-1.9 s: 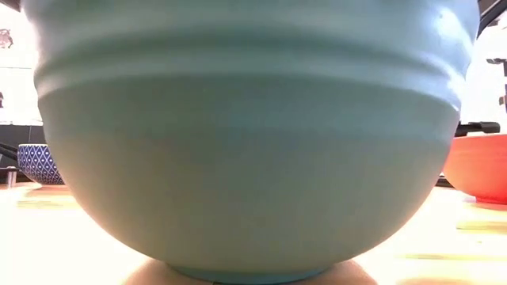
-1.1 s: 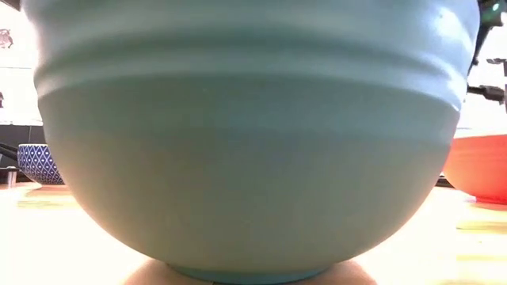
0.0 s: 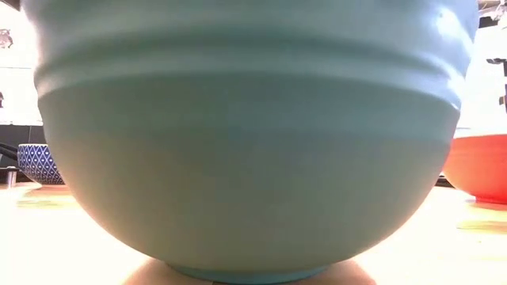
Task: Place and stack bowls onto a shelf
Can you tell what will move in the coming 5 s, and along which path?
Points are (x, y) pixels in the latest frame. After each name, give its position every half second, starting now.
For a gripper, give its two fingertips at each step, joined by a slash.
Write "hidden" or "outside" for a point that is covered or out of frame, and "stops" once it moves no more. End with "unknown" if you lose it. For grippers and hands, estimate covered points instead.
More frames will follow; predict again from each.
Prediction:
green ribbed bowl: (250, 119) (250, 119) (250, 119) (250, 119) (250, 119) (250, 119) (250, 119) (250, 119) (215, 123) (261, 76) (299, 11)
left gripper: outside outside outside outside outside outside outside outside outside (174, 67)/(184, 59) (239, 20)/(247, 14)
right gripper: outside outside outside outside outside outside outside (477, 70)/(485, 71) (475, 60)/(485, 63) (411, 33)/(418, 58) (349, 4)/(360, 28)

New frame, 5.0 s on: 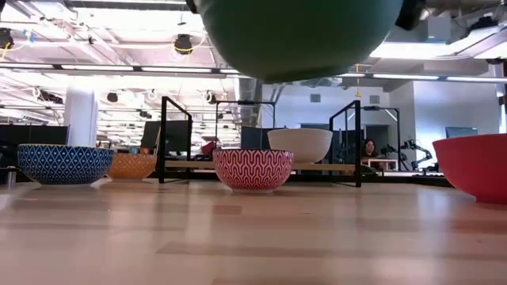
green ribbed bowl: (299, 11) (320, 19) (341, 27) (349, 51) (310, 65) (304, 109) (306, 134) (306, 140) (311, 137) stops
white bowl: (300, 146) (300, 146) (300, 146) (300, 146) (300, 146) (300, 146) (302, 145) (306, 145) (311, 145) stops
black-framed wooden shelf: (260, 150) (260, 150) (260, 150) (260, 150) (260, 150) (260, 150) (260, 150) (260, 150) (265, 150) (269, 150) (270, 150)
left gripper: (239, 20)/(247, 14) (252, 24)/(260, 17) (265, 28)/(273, 19) outside outside (260, 28)/(273, 17) (259, 31)/(271, 22) (257, 37)/(269, 31) (256, 40)/(269, 32) (252, 40)/(265, 33) (233, 45)/(246, 39)
right gripper: (349, 4)/(360, 28) (349, 14)/(359, 33) (349, 24)/(358, 38) (350, 47)/(357, 53) (321, 65)/(326, 67) (315, 106)/(320, 108) (312, 117)/(317, 120) (306, 105)/(311, 110) (316, 125)/(321, 127) (310, 95)/(315, 98) (328, 99)/(331, 102)

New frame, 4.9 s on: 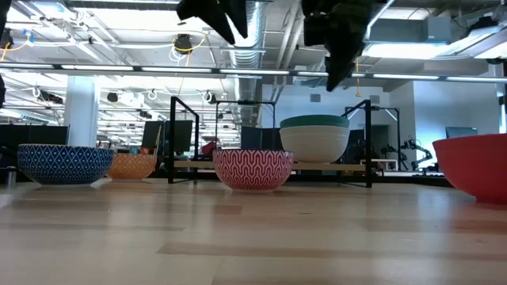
green ribbed bowl: (314, 135) (314, 135) (313, 136) (311, 137) (310, 137) (303, 137) stops
plain red bowl: (502, 168) (502, 168) (502, 168) (502, 168) (502, 168) (502, 168) (502, 168) (502, 168) (502, 168) (499, 168) (452, 148)
white bowl: (314, 144) (314, 144) (313, 144) (311, 145) (310, 145) (303, 145) stops
left gripper: (234, 44)/(246, 38) (230, 47)/(242, 41) (227, 45)/(240, 39) (224, 43)/(237, 37) (222, 41)/(234, 36) (221, 41)/(234, 36) (221, 41)/(234, 36) (250, 38)/(262, 27) (279, 35)/(290, 19) (301, 33)/(312, 14) (298, 44)/(310, 27)
right gripper: (327, 89)/(330, 93) (330, 137)/(334, 139) (346, 127)/(350, 128) (361, 117)/(365, 118) (372, 112)/(379, 112) (354, 123)/(362, 124) (372, 102)/(379, 103) (413, 122)/(423, 123) (455, 141)/(467, 143) (486, 157)/(499, 158) (462, 138)/(468, 139)

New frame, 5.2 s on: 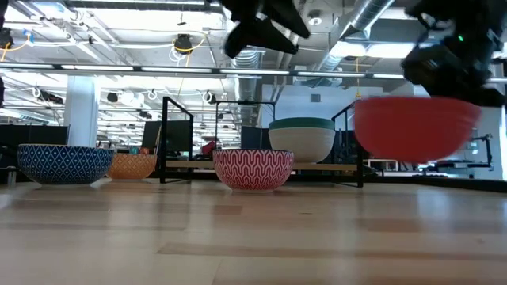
plain red bowl: (417, 129) (370, 109) (342, 83) (337, 60) (337, 35) (321, 69) (305, 102) (302, 117) (304, 119) (304, 121) (303, 123)
left gripper: (296, 53)/(309, 36) (304, 72)/(317, 57) (296, 81)/(308, 70) (295, 67)/(300, 61) (292, 39)/(298, 32) (273, 35)/(282, 28) (254, 32)/(266, 24) (246, 31)/(260, 22) (248, 30)/(261, 21) (248, 29)/(262, 19) (245, 27)/(259, 17)
right gripper: (442, 120)/(448, 121) (395, 100)/(401, 101) (367, 74)/(372, 75) (363, 45)/(369, 47) (350, 25)/(355, 27) (331, 63)/(336, 65) (312, 101)/(317, 103) (303, 116)/(309, 118) (298, 111)/(304, 114) (295, 97)/(301, 102) (294, 88)/(299, 94)

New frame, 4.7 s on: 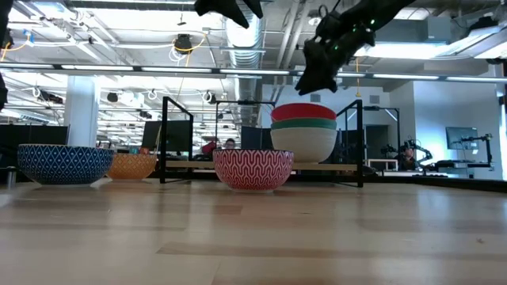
left gripper: (248, 28)/(261, 17) (243, 27)/(257, 17) (239, 26)/(253, 17) (235, 23)/(248, 14) (234, 22)/(247, 13) (234, 23)/(248, 13) outside outside outside outside outside
right gripper: (295, 89)/(300, 95) (294, 88)/(299, 93) (293, 87)/(297, 91) (298, 117)/(302, 120) (299, 135)/(302, 137) (295, 139)/(298, 141) (334, 109)/(338, 112) outside outside outside outside

